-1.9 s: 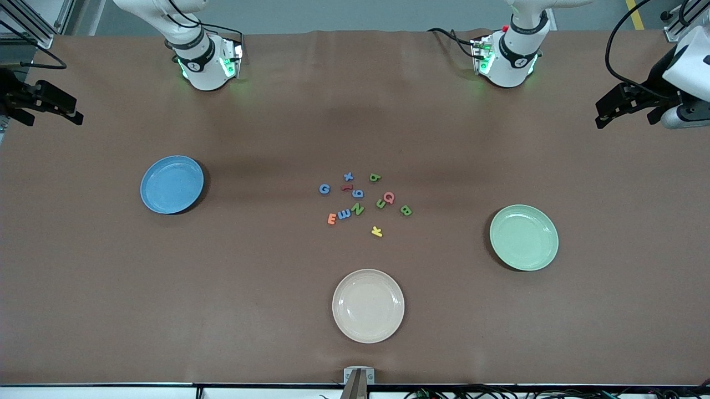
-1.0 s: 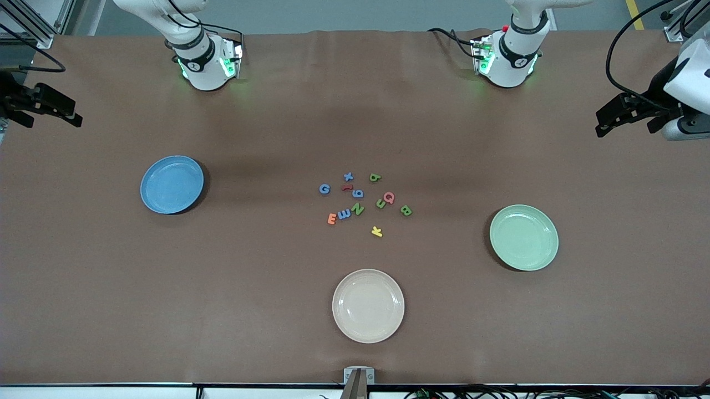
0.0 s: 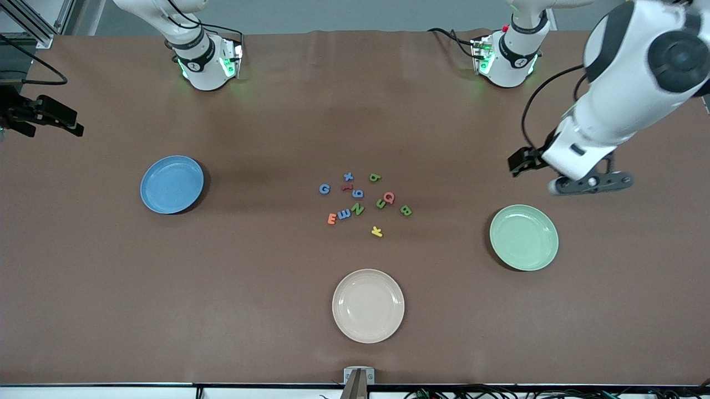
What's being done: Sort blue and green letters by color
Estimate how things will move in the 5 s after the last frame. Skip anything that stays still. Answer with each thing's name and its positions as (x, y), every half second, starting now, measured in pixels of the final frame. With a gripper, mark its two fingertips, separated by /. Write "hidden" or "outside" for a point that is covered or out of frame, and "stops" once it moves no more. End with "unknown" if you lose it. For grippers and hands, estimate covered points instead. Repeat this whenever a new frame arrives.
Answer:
robot's left gripper: (515, 174)/(555, 171) (454, 205)/(487, 195) (415, 227)/(440, 213) (395, 222)/(414, 209) (396, 216)/(410, 205) (397, 215)/(410, 205) (399, 215)/(409, 206) (402, 215)/(409, 210) (416, 218)/(422, 213) (447, 227)/(455, 221) (474, 233)/(482, 227)
robot's right gripper: (38, 133)/(82, 133) (40, 140)/(84, 140) (95, 199)/(133, 197) (196, 213)/(228, 225) (257, 209)/(277, 233) (310, 198)/(323, 223) (330, 201)/(340, 225) (335, 208)/(343, 227) (338, 207)/(346, 226) stops

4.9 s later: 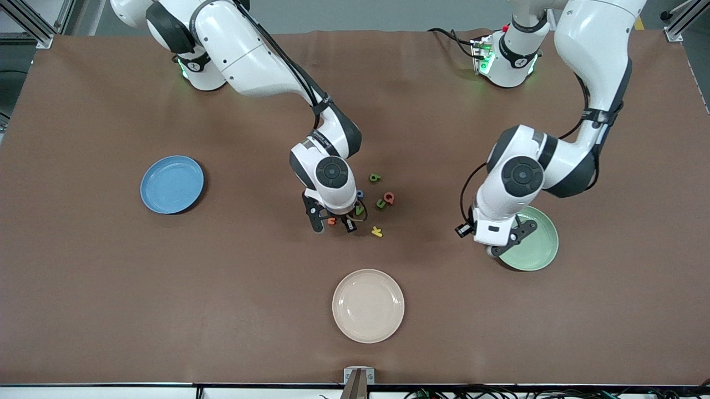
robot's left gripper: (467, 231)/(474, 226) (502, 234)/(510, 229) (529, 233)/(537, 228) (533, 234)/(540, 230) (524, 235)/(536, 229) (514, 240)/(540, 228) (459, 231)/(486, 218) (420, 217)/(441, 197) (403, 208)/(416, 184) (386, 201)/(393, 182) (381, 207)/(386, 189)
robot's right gripper: (343, 209)/(349, 226) (342, 211)/(348, 226) (343, 214)/(346, 222) (318, 206)/(324, 212) (259, 200)/(267, 204) (195, 180)/(204, 181) (183, 174)/(190, 175) (167, 172)/(181, 175) (168, 172)/(195, 178) (211, 171)/(240, 179) (261, 179)/(290, 185)

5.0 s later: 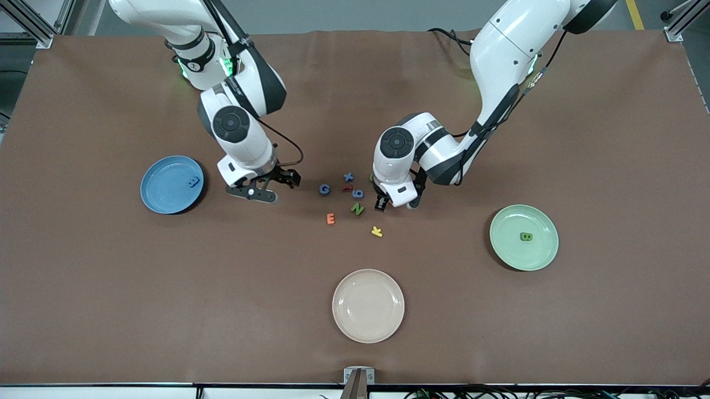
robot's left gripper: (381, 207)/(386, 190) (375, 207)/(380, 190) (374, 208)/(379, 192) (375, 211)/(379, 194) (377, 212)/(381, 198) (378, 210)/(380, 203) (384, 216)/(387, 208) (417, 226)/(419, 218) (467, 241)/(470, 233) (511, 245)/(516, 238) (530, 238)/(535, 231)
robot's right gripper: (262, 180)/(291, 185) (295, 190)/(323, 197) (303, 197)/(330, 204) (305, 188)/(331, 197) (311, 180)/(335, 189) (312, 181)/(335, 190) (314, 183)/(335, 191) (320, 186)/(330, 190) (313, 187)/(322, 191) (255, 195)/(265, 197) (203, 189)/(214, 190)

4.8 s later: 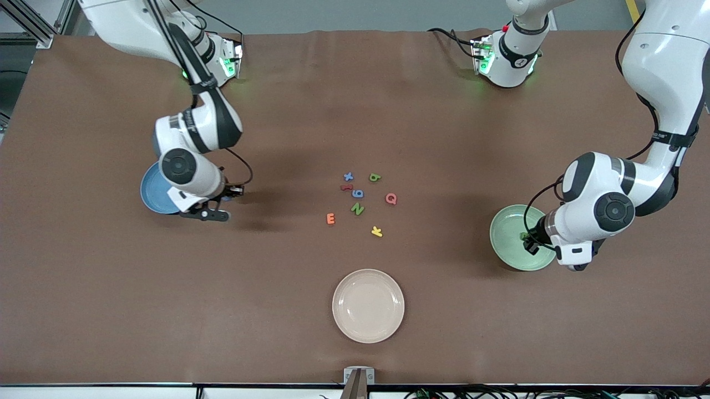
robot's left gripper: (527, 240)/(532, 233) (530, 238)/(535, 232) (529, 239)/(534, 233) (525, 239)/(531, 233) (525, 238)/(530, 233) (527, 238)/(532, 232) (525, 240)/(535, 231) (519, 247)/(537, 227) (496, 244)/(516, 224) (459, 232)/(480, 211) (418, 213)/(433, 189)
robot's right gripper: (219, 193)/(230, 194) (184, 182)/(195, 182) (170, 177)/(190, 178) (168, 177)/(198, 178) (236, 169)/(265, 175) (303, 167)/(326, 185) (338, 174)/(351, 198) (341, 179)/(349, 196) (346, 183)/(352, 199) stops

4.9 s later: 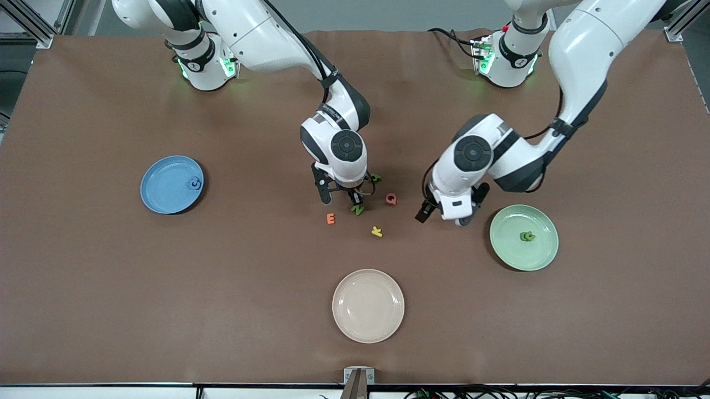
robot's left gripper: (421, 215)/(437, 191) (401, 204)/(410, 178) (389, 200)/(396, 174) (382, 194)/(388, 168) (378, 190)/(383, 166) (377, 186)/(382, 163) (373, 186)/(377, 166) (373, 184)/(375, 169) (372, 180)/(373, 173) (382, 190)/(383, 183) (421, 213)/(424, 206)
robot's right gripper: (349, 183)/(354, 199) (352, 186)/(357, 201) (353, 186)/(357, 202) (349, 186)/(354, 202) (341, 188)/(346, 204) (340, 185)/(346, 200) (332, 187)/(340, 201) (309, 193)/(318, 207) (304, 192)/(314, 207) (309, 191)/(319, 205) (343, 186)/(349, 201)

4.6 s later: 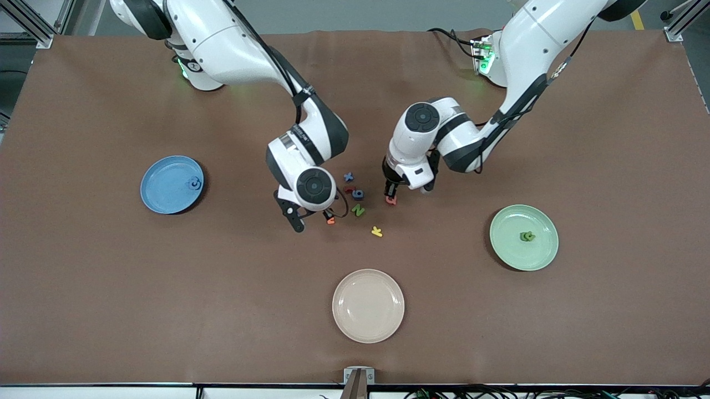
robot's left gripper: (387, 193)/(389, 185) (428, 217)/(431, 210) (463, 232)/(468, 225) (479, 233)/(484, 227) (495, 235)/(501, 229) (506, 234)/(512, 228) (513, 234)/(520, 228) (533, 232)/(540, 227) (529, 233)/(536, 227) stops
robot's right gripper: (314, 191)/(323, 205) (345, 185)/(351, 199) (350, 184)/(355, 198) (350, 184)/(354, 199) (349, 188)/(353, 203) (351, 186)/(356, 201) (353, 188)/(358, 203) (353, 187)/(364, 203) (357, 188)/(371, 198) (354, 190)/(368, 198) (358, 195)/(361, 196)

